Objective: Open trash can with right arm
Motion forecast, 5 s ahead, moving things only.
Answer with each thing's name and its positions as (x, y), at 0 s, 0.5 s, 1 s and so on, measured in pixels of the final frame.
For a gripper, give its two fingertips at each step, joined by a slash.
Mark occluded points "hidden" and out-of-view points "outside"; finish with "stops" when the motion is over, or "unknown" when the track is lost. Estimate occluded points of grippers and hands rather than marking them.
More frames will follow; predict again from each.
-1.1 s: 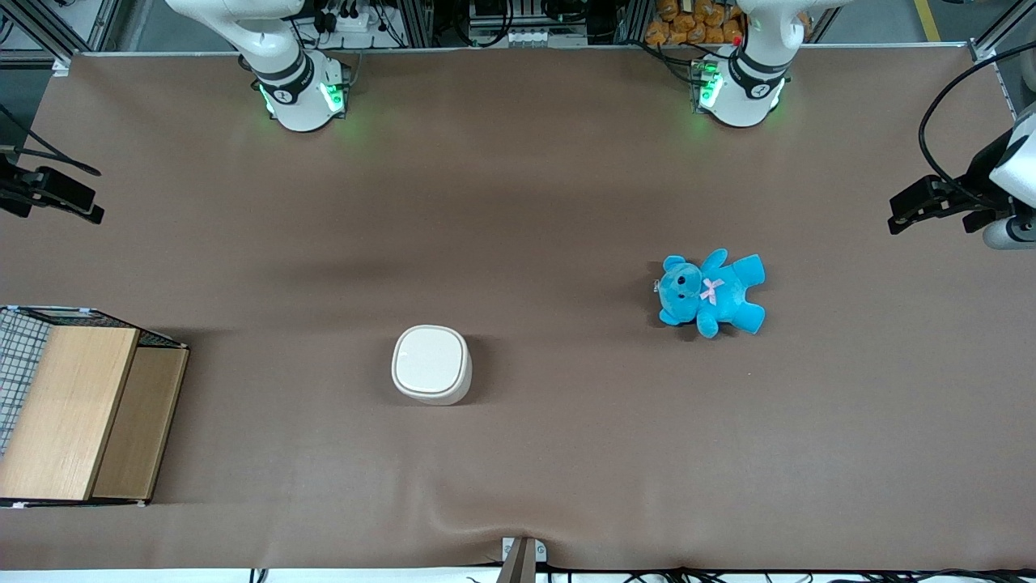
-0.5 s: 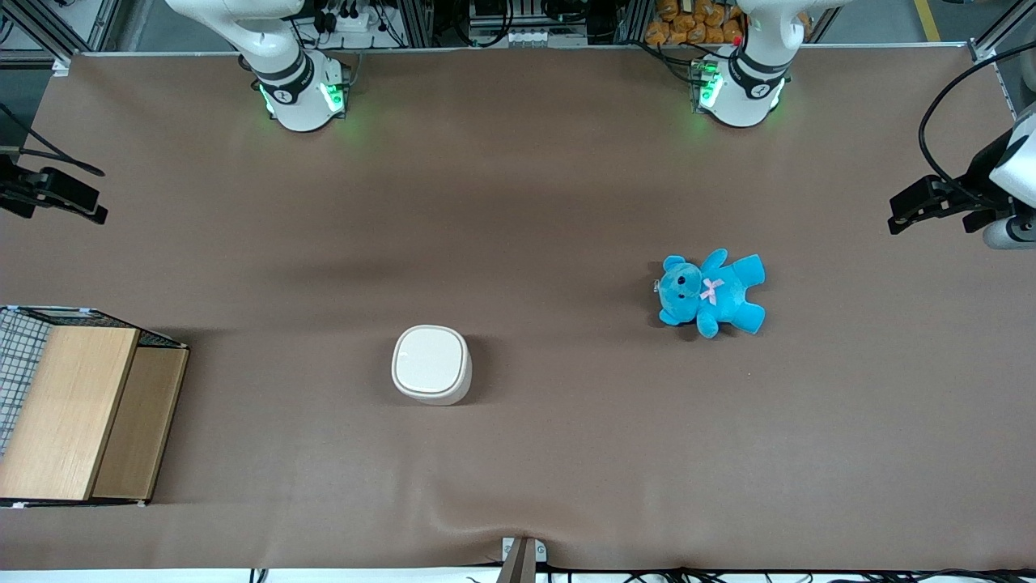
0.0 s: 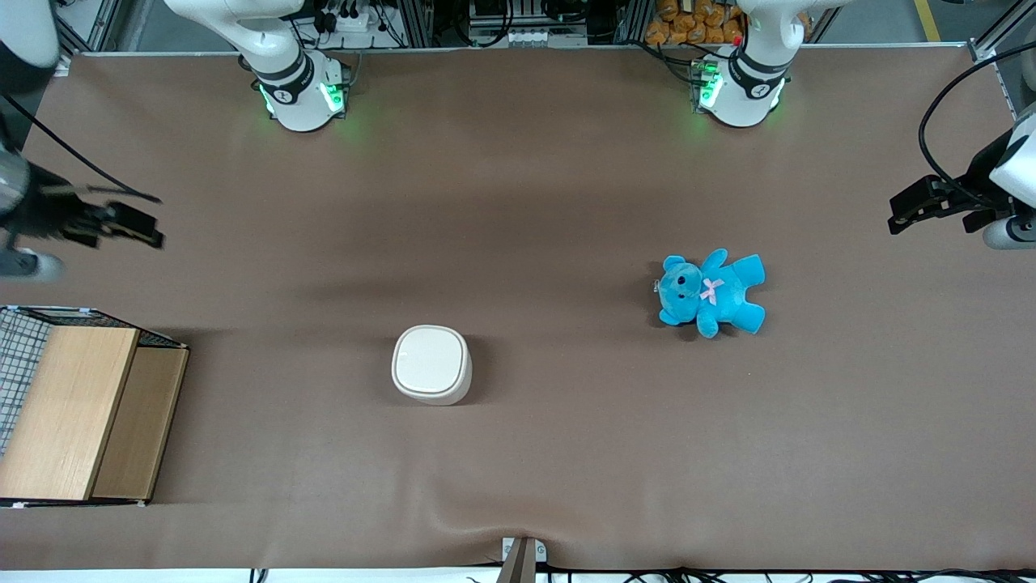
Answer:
gripper: (105, 245)/(164, 245) (219, 317)/(246, 317) (315, 363)/(316, 363) (397, 363)/(397, 363) (407, 360)/(408, 360) (402, 362)/(403, 362) (403, 361)/(403, 361) (402, 361)/(403, 361) (403, 361)/(403, 361) (414, 352)/(415, 352) (429, 343)/(432, 344)

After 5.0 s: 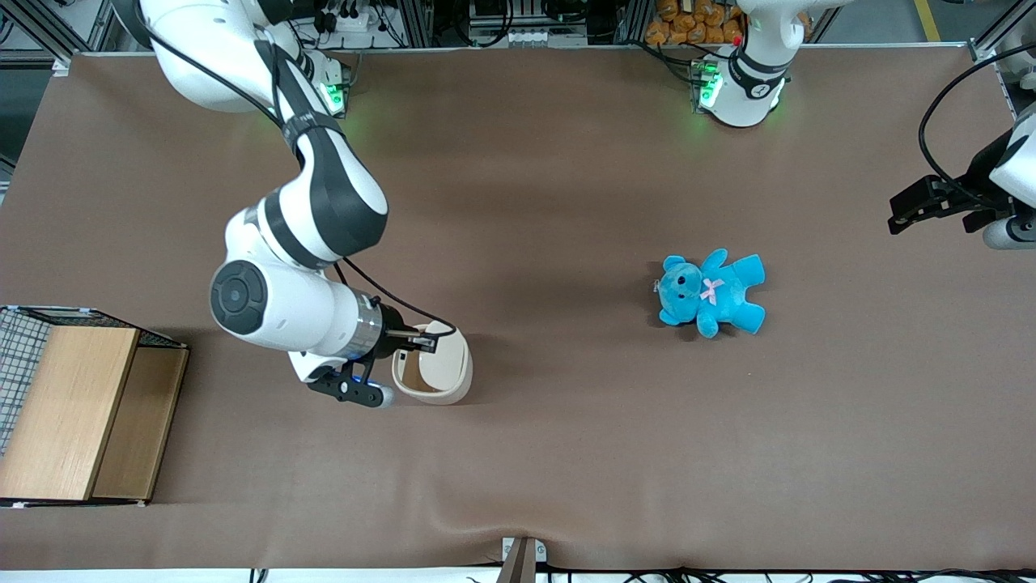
gripper: (429, 343)/(432, 344) (347, 315)/(383, 324) (218, 300)/(270, 315) (147, 283)/(200, 295) (59, 220)/(118, 236) (63, 203)/(121, 216) (50, 200)/(111, 213) (39, 201)/(102, 214) (39, 201)/(102, 214) (35, 203)/(98, 216) (30, 204)/(93, 216)

